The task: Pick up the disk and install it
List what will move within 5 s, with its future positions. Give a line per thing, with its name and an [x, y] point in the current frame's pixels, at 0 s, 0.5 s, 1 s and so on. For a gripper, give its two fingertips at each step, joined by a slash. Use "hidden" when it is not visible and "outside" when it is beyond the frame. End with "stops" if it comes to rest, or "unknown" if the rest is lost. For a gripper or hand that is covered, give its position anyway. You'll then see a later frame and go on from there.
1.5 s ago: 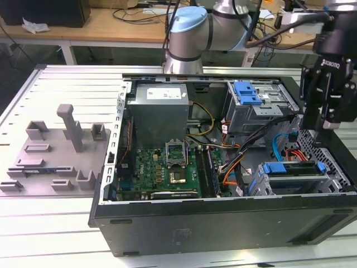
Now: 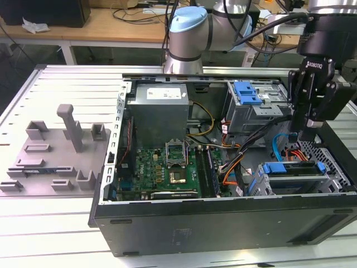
gripper: [294, 130]/[306, 139] [293, 132]/[303, 140] [293, 133]/[302, 141] [292, 133]/[302, 141] [292, 134]/[301, 142] [292, 135]/[300, 142] [293, 138]/[298, 142] [292, 138]/[297, 142] stops

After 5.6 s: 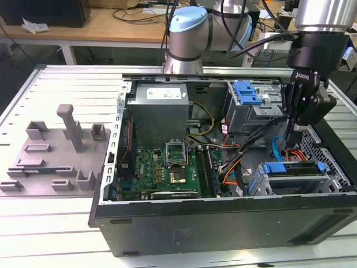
blue SATA cable: [278, 144] [279, 144] [280, 144] [281, 144] [279, 143] [279, 143] [279, 143] [281, 144] [283, 146] [285, 148] [285, 148]
gripper: [290, 140]/[292, 141] [291, 141]/[293, 142] [296, 144]/[297, 146] [295, 143]/[296, 145] [290, 139]/[291, 141] [289, 139]/[291, 142] [291, 142]/[292, 144] [295, 144]/[296, 147] [298, 147]/[299, 150] [301, 152]/[302, 155] [301, 153]/[302, 156]

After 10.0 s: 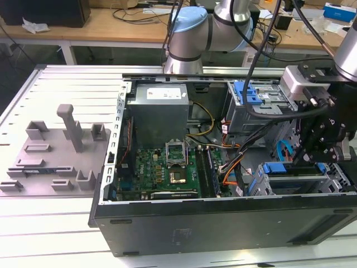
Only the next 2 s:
gripper: [298, 159]/[299, 162] [296, 161]/[297, 164] [295, 154]/[300, 166] [301, 147]/[307, 159] [311, 143]/[311, 143]

